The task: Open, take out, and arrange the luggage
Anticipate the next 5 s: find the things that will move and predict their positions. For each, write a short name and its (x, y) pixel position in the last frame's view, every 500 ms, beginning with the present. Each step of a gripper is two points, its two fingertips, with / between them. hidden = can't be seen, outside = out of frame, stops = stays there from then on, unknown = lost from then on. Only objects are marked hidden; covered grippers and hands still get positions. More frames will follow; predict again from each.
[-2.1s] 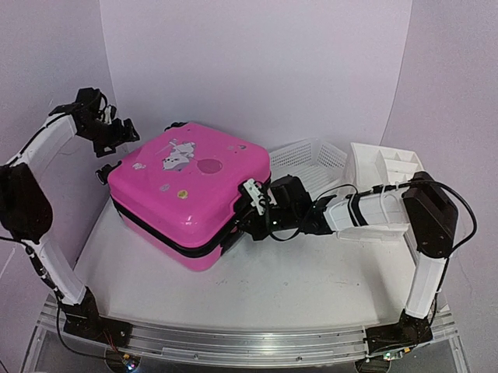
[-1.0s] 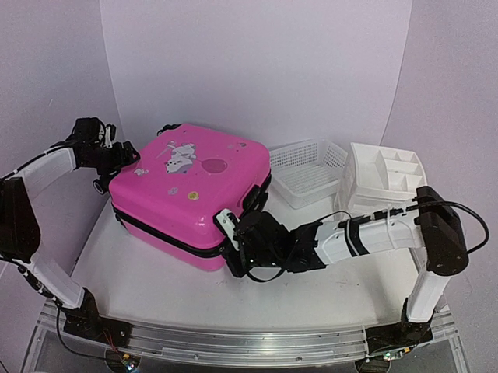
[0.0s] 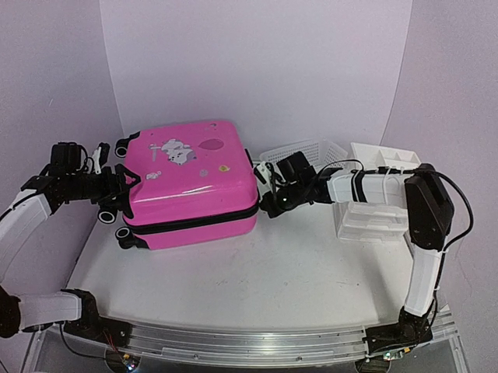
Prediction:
pink hard-shell suitcase: (189, 183) (189, 184) (184, 186) (179, 190) (179, 190) (179, 190) (180, 190) (181, 190) (182, 190) (185, 188) (188, 187)
robot's left gripper: (124, 192)/(141, 182) (125, 193)/(142, 181) (121, 189)/(142, 178) (108, 189)/(130, 179) (109, 190)/(130, 180) (109, 191)/(129, 179) (109, 191)/(129, 179) (111, 191)/(130, 179) (111, 191)/(130, 178) (113, 188)/(133, 176) (110, 187)/(132, 173)
robot's right gripper: (261, 208)/(261, 207) (256, 217)/(257, 217) (253, 222)/(254, 222) (235, 245)/(244, 238) (234, 240)/(245, 232) (233, 241)/(246, 234) (238, 238)/(245, 234) (243, 236)/(243, 235) (240, 237)/(240, 237) (220, 243)/(220, 243) (233, 238)/(233, 238)

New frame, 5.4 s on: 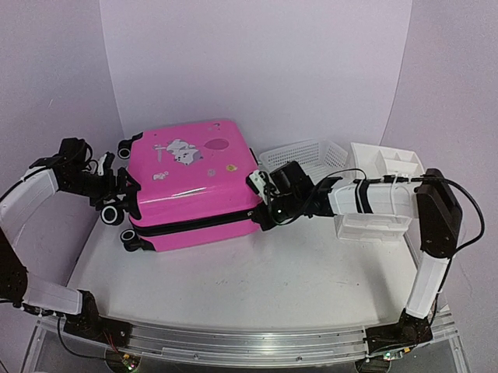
pink hard-shell suitcase: (191, 185) (198, 186) (201, 188) (203, 186) (202, 180) (201, 176) stops
robot's left gripper: (121, 201)/(140, 188) (148, 217)/(160, 210) (166, 223)/(173, 215) (180, 225)/(193, 218) (115, 176)/(143, 167) (111, 185)/(139, 182) (111, 180)/(139, 182) (117, 184)/(127, 184) (121, 186)/(130, 185) (129, 217)/(137, 212) (111, 166)/(137, 157)
robot's right gripper: (252, 218)/(253, 218) (267, 205)/(267, 205) (221, 236)/(221, 236) (219, 235)/(219, 235) (243, 216)/(244, 216) (249, 212)/(249, 212) (249, 212)/(249, 212) (246, 214)/(246, 214) (232, 233)/(232, 232) (233, 223)/(233, 223) (238, 222)/(238, 222)

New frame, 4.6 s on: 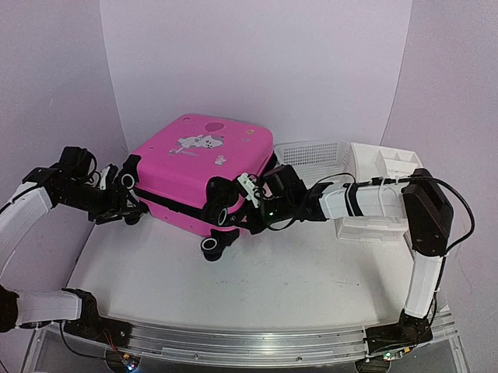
pink hard-shell suitcase: (202, 174) (202, 174) (203, 174) (203, 174) (184, 180) (177, 186) stops
robot's left gripper: (122, 215)/(139, 207) (112, 167)/(138, 159) (121, 169)/(138, 162) (130, 200)/(140, 194) (127, 222)/(136, 214) (114, 218)/(131, 204) (192, 213)/(209, 207) (230, 217)/(249, 207) (226, 220)/(245, 206) (234, 216)/(251, 204) (232, 208)/(242, 201)
robot's right gripper: (236, 223)/(236, 223) (239, 222)/(239, 222) (239, 222)/(239, 221) (242, 220)/(242, 220) (246, 214)/(246, 214) (247, 212)/(247, 212) (247, 212)/(247, 212) (247, 212)/(247, 212) (247, 212)/(247, 212) (247, 212)/(247, 212) (245, 217)/(245, 217)

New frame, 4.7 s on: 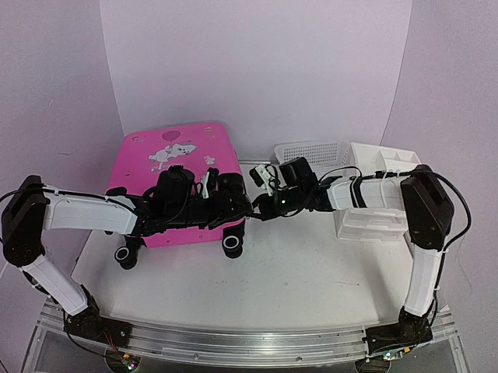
pink hard-shell suitcase: (177, 186) (174, 187) (172, 187) (172, 187) (172, 187) (176, 187) (183, 186) (188, 185) (193, 183) stops
robot's left gripper: (234, 213)/(247, 205) (227, 211)/(239, 205) (207, 219)/(230, 212) (90, 198)/(119, 187) (106, 227)/(121, 219) (119, 228)/(128, 219) (135, 229)/(143, 219) (145, 234)/(155, 223) (157, 231)/(168, 221) stops
robot's right gripper: (246, 214)/(246, 214) (240, 222)/(240, 222) (230, 226)/(230, 226) (230, 226)/(231, 226) (231, 227)/(231, 227) (222, 229)/(222, 229) (179, 233)/(179, 233) (177, 230)/(177, 230) (182, 230)/(182, 230) (203, 248)/(223, 239) (237, 197)/(257, 196)

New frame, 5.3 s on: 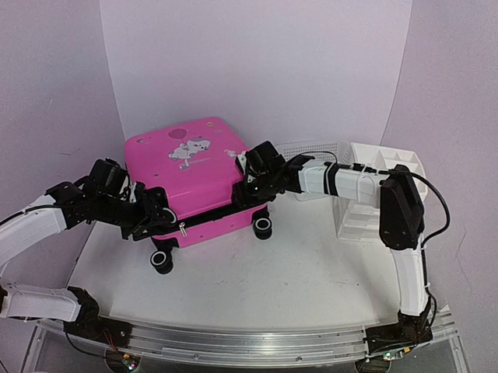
pink hard-shell suitcase: (193, 182) (191, 181) (190, 181) (188, 181) (184, 181) (181, 182) (185, 183) stops
robot's left gripper: (161, 230)/(172, 221) (170, 202)/(194, 197) (133, 127)/(157, 116) (129, 132)/(151, 124) (125, 147)/(145, 142) (116, 167)/(136, 160) (120, 185)/(137, 175) (142, 211)/(157, 202) (147, 218)/(162, 209) (159, 217)/(173, 207) (167, 216)/(181, 207)
robot's right gripper: (234, 199)/(250, 196) (243, 188)/(262, 184) (239, 190)/(263, 200) (236, 185)/(258, 199) (234, 179)/(254, 192) (240, 175)/(258, 184) (259, 189)/(271, 188) (252, 200)/(257, 199) (245, 200)/(247, 200) (246, 217)/(246, 217) (256, 222)/(268, 212)

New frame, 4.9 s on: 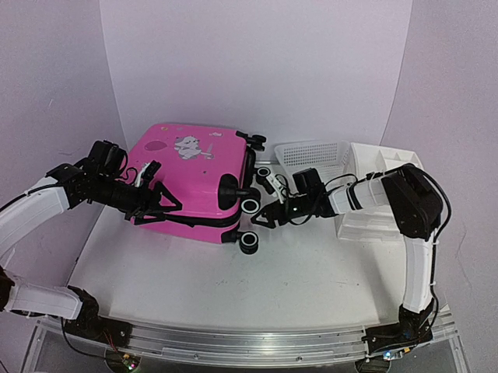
robot's right gripper: (252, 220)/(263, 215) (255, 212)/(262, 198) (247, 211)/(251, 199) (246, 205)/(246, 203) (245, 207)/(245, 206) (250, 213)/(256, 208) (254, 217)/(259, 204) (245, 211)/(249, 200) (243, 206)/(246, 200) (248, 202)/(248, 202) (237, 220)/(237, 220)

